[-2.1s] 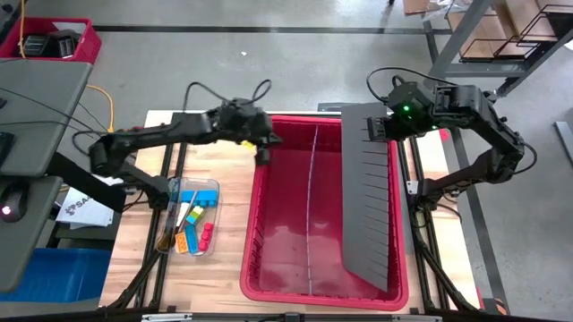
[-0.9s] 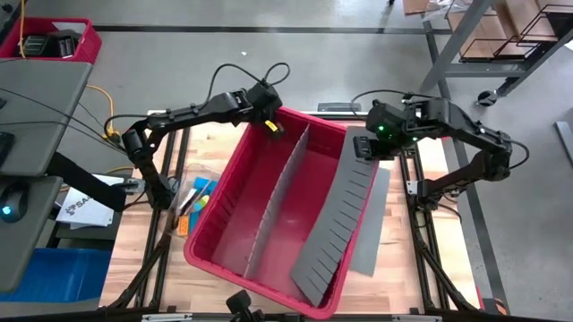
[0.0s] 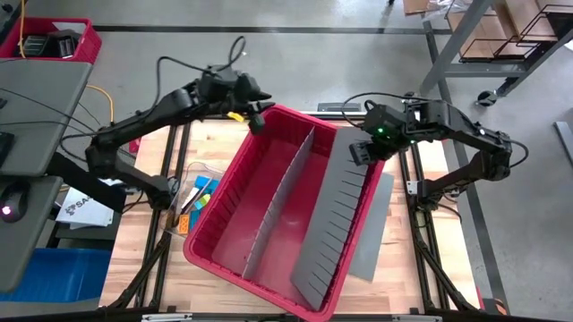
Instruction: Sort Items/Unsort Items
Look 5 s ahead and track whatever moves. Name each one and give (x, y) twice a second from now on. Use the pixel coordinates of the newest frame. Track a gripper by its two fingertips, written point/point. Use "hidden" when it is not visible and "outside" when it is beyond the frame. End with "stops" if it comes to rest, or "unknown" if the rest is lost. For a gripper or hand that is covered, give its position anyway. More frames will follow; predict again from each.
grey slotted divider: (335, 216) (314, 224) stops
robot's left gripper: (271, 96)/(274, 103) (261, 115)/(264, 128) (277, 157)/(275, 172) (282, 151)/(283, 166) (239, 133)/(244, 147) (236, 147)/(241, 160) (248, 160)/(252, 170) (252, 162)/(255, 171) (259, 151)/(261, 162) (249, 139)/(253, 149) (243, 144)/(248, 154)
robot's right gripper: (356, 160)/(362, 158) (344, 138)/(356, 137) (352, 170)/(362, 164) (348, 171)/(356, 162) (323, 192)/(323, 180) (336, 183)/(342, 173) (340, 192)/(351, 187) (334, 208)/(346, 207) (318, 203)/(327, 195) (329, 189)/(329, 177) (318, 199)/(311, 189)

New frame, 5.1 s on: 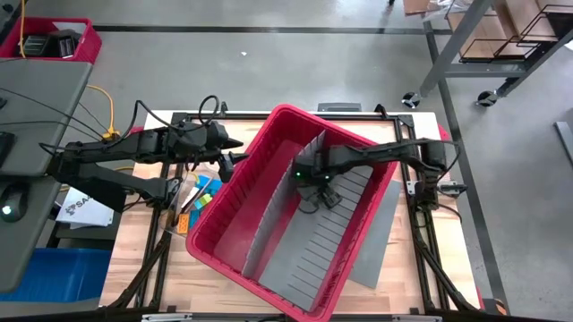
red plastic bin: (292, 211) (287, 210) (284, 208) (284, 208) (284, 208) (284, 208) (284, 208) (284, 208) (285, 207) (290, 205) (315, 195)
grey slotted divider: (316, 228) (314, 225) (312, 222) (312, 222) (312, 222) (312, 222) (312, 222) (313, 221) (314, 220) (319, 217) (343, 205)
grey slotted divider: (279, 204) (273, 200) (269, 198) (269, 198) (269, 198) (269, 198) (269, 198) (269, 198) (270, 197) (274, 195) (296, 188)
grey slotted divider: (363, 211) (358, 203) (355, 197) (355, 197) (355, 197) (355, 197) (355, 197) (354, 195) (352, 192) (350, 190) (344, 208)
robot's left gripper: (243, 144)/(248, 154) (243, 144)/(248, 154) (244, 144)/(249, 154) (247, 137)/(252, 148) (254, 136)/(257, 143) (230, 135)/(230, 135) (225, 139)/(225, 139) (223, 148)/(223, 148) (220, 163)/(220, 163) (238, 167)/(238, 167) (252, 160)/(252, 160)
robot's right gripper: (315, 197)/(308, 188) (309, 186)/(303, 177) (306, 188)/(301, 178) (312, 184)/(312, 184) (342, 172)/(347, 167) (340, 171)/(347, 167) (367, 174)/(376, 172) (390, 192)/(393, 192) (353, 201)/(353, 201) (361, 191)/(361, 191) (379, 166)/(379, 166)

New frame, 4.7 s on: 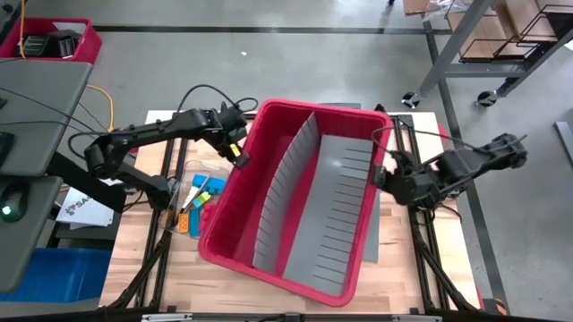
red plastic bin: (298, 202) (326, 190) (345, 183) (342, 183) (332, 182) (330, 182) (327, 175) stops
grey slotted divider: (329, 215) (352, 199) (358, 190) (337, 190) (322, 190) (312, 190) (313, 186) stops
grey slotted divider: (282, 191) (306, 186) (322, 185) (319, 188) (307, 188) (301, 190) (305, 188) stops
grey slotted divider: (350, 190) (339, 221) (339, 243) (347, 248) (348, 249) stops
robot's left gripper: (242, 162)/(242, 162) (259, 158)/(259, 158) (277, 169)/(277, 169) (261, 166)/(261, 166) (266, 163)/(266, 163) (286, 181)/(286, 181) (263, 169)/(263, 169) (252, 165)/(252, 165) (253, 165)/(253, 165) (253, 165)/(253, 165) (256, 148)/(256, 148)
robot's right gripper: (369, 182)/(369, 182) (385, 153)/(385, 153) (381, 139)/(381, 139) (367, 140)/(367, 140) (353, 135)/(353, 135) (345, 122)/(345, 122) stops

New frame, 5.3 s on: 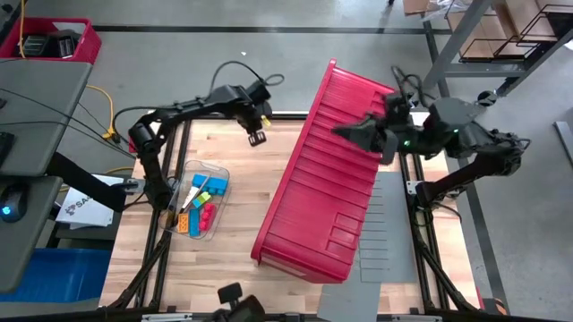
red plastic bin: (326, 174) (326, 174) (326, 174) (327, 171) (332, 164) (340, 153) (345, 150) (332, 150) stops
grey slotted divider: (313, 185) (313, 185) (313, 185) (314, 183) (319, 178) (326, 171) (327, 170) (317, 170) (314, 170) stops
grey slotted divider: (305, 188) (305, 188) (305, 188) (306, 186) (312, 182) (321, 177) (322, 176) (313, 176) (310, 176) stops
grey slotted divider: (350, 253) (350, 253) (350, 253) (350, 253) (352, 253) (357, 254) (367, 255) stops
robot's left gripper: (259, 129)/(259, 129) (261, 110)/(261, 110) (270, 125)/(270, 125) (265, 148)/(265, 148) (264, 179)/(264, 179) (275, 195)/(275, 195) (296, 199)/(296, 199) (305, 148)/(305, 148) (311, 119)/(311, 119) (328, 107)/(329, 99) (325, 102)/(328, 95)
robot's right gripper: (332, 130)/(332, 130) (310, 234)/(310, 234) (301, 289)/(301, 289) outside (304, 317)/(304, 317) (319, 272)/(319, 272) (331, 259)/(331, 259) (332, 247)/(332, 247) (323, 240)/(323, 240) (314, 233)/(314, 233) (305, 230)/(305, 230)

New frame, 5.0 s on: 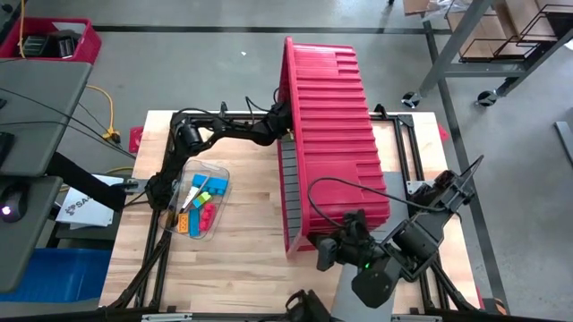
red plastic bin: (329, 147) (335, 145) (348, 151) (363, 159) (363, 163) (363, 166) (364, 166) (364, 164) (356, 171) (325, 191) (322, 195)
grey slotted divider: (312, 167) (324, 156) (344, 146) (366, 136) (346, 135) (324, 110) (283, 86) (229, 73) (219, 78) stops
grey slotted divider: (308, 174) (305, 168) (306, 158) (309, 148) (312, 152) (314, 153) (315, 149) (315, 145) (310, 150) (286, 162) (283, 165)
robot's left gripper: (324, 102)/(327, 95) (347, 96)/(349, 89) (350, 85)/(350, 85) (348, 71)/(348, 71) (337, 51)/(337, 51) (320, 57)/(320, 57) outside outside outside outside outside
robot's right gripper: (305, 229)/(305, 229) (299, 230)/(299, 230) (290, 226)/(290, 226) (291, 233)/(291, 233) (301, 276)/(301, 276) (311, 289)/(311, 289) (310, 285)/(310, 285) (308, 258)/(308, 258) (283, 278)/(283, 278) (249, 261)/(249, 261) (279, 180)/(279, 180)

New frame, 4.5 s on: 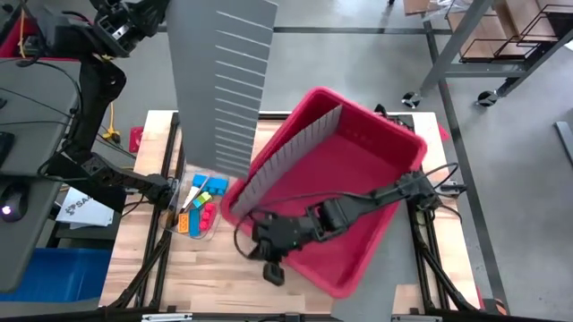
red plastic bin: (325, 191) (322, 195) (320, 198) (318, 200) (316, 196) (310, 190) (308, 189) (308, 189) (308, 189) (305, 187) (297, 186)
grey slotted divider: (221, 79) (222, 76) (222, 73) (223, 69) (223, 76) (222, 79) (220, 74) (219, 70) (220, 71) (221, 87) (221, 92)
grey slotted divider: (286, 162) (283, 165) (281, 169) (279, 172) (277, 168) (274, 163) (272, 161) (272, 161) (272, 161) (268, 160) (259, 163)
robot's left gripper: outside outside outside outside outside (176, 4)/(176, 4) outside outside outside (207, 15)/(207, 15) (231, 44)/(231, 44)
robot's right gripper: (249, 261)/(249, 261) (279, 180)/(279, 180) (325, 134)/(325, 134) (305, 113)/(305, 113) (301, 97)/(301, 97) (279, 80)/(279, 80) (322, 152)/(322, 152) (396, 231)/(396, 231) (397, 184)/(397, 184) (398, 160)/(398, 160) (388, 148)/(388, 148)

